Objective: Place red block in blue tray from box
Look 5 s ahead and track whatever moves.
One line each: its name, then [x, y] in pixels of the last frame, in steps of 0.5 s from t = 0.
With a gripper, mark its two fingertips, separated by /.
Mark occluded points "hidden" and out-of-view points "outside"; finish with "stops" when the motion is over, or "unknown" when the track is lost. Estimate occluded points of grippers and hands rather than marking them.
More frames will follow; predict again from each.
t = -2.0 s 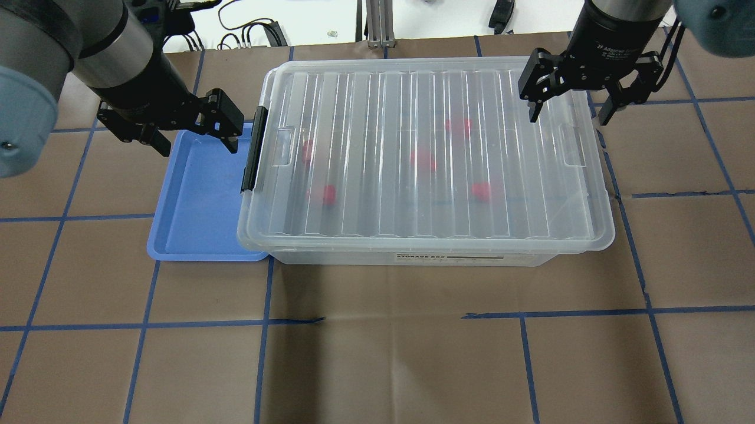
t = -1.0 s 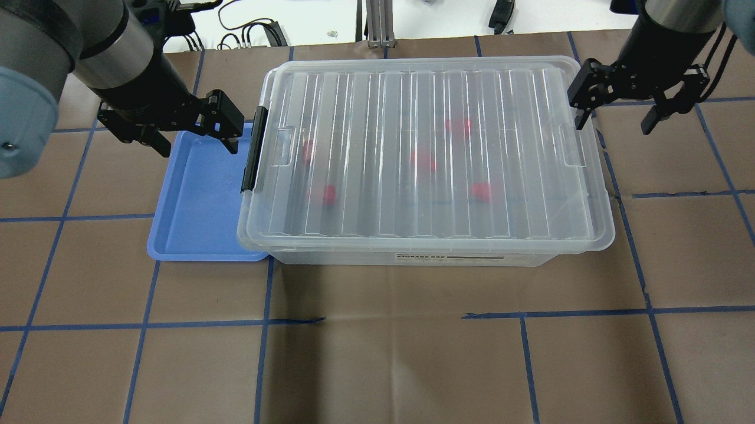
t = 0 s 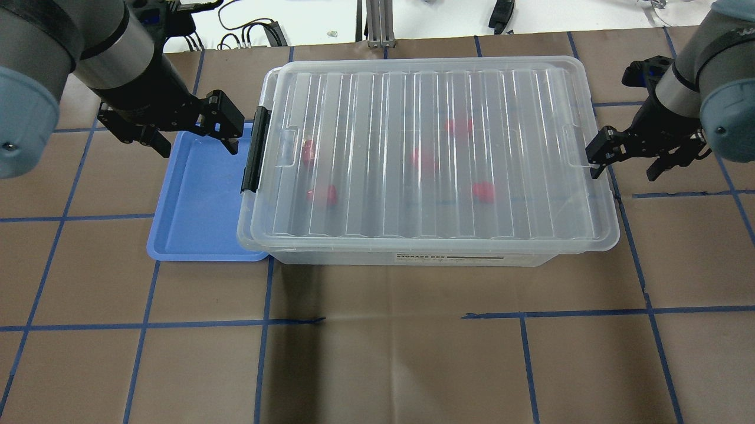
clear plastic box lid: [432, 151] [438, 151] [461, 150] [494, 150] [523, 151] [541, 150] [549, 150] stops
robot's left gripper: [173, 152]/[234, 149] [173, 151]/[234, 149] [177, 145]/[230, 162] [190, 144]/[221, 183] [223, 131]/[225, 178] [262, 130]/[260, 176] [291, 145]/[288, 186] [304, 156]/[302, 194] [311, 165]/[308, 201] [327, 170]/[324, 205] [325, 176]/[321, 206]
robot's right gripper: [595, 174]/[647, 176] [596, 180]/[647, 180] [624, 175]/[677, 172] [655, 179]/[708, 175] [691, 185]/[745, 180] [724, 180]/outside [735, 152]/outside [681, 117]/[749, 115] [586, 109]/[652, 110] [537, 127]/[601, 132] [546, 127]/[611, 130]

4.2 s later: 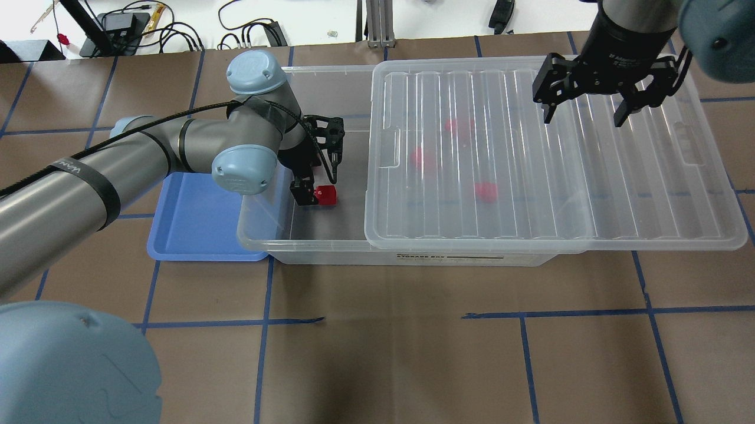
clear plastic box lid: [549, 150] [549, 150] [549, 150] [549, 150] [549, 150] [549, 150] [549, 150] [549, 150] [543, 150] [519, 150] [487, 150]
red block: [322, 196] [323, 193] [323, 191] [317, 175] [277, 155] [222, 150] [196, 175] [208, 192] [213, 196] stops
robot's left gripper: [317, 167]/[314, 202] [327, 174]/[324, 206] [323, 186]/[322, 199] [320, 172]/[319, 186] [281, 145]/[280, 160] [221, 145]/[219, 160] [196, 172]/[192, 186] [211, 188]/[207, 201] [216, 192]/[212, 205] [212, 172]/[202, 204] [196, 146]/[185, 182]
robot's right gripper: [552, 118]/[617, 121] [542, 129]/[607, 132] [543, 126]/[608, 129] [540, 125]/[605, 129] [577, 116]/[642, 119] [682, 117]/[747, 116] outside [747, 158]/outside [719, 164]/outside [695, 164]/[747, 164] [665, 163]/[716, 163]

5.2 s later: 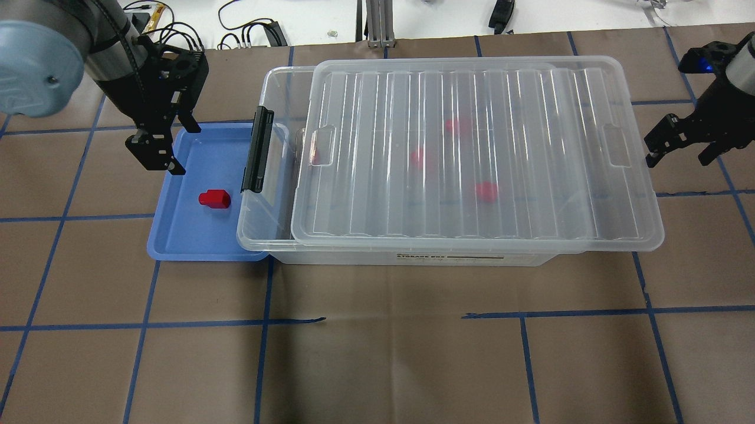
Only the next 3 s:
clear plastic box lid: [473, 150] [444, 150] stops
robot's left gripper: [196, 135]/[182, 173] [206, 128]/[203, 170] [184, 119]/[215, 156] [159, 123]/[215, 136] [144, 147]/[209, 144] stops
robot's right gripper: [650, 163]/[700, 162] [621, 160]/[671, 157] [602, 156]/[651, 155] [590, 155]/[638, 154] [582, 141]/[633, 139] [558, 117]/[617, 115] [539, 107]/[604, 109]

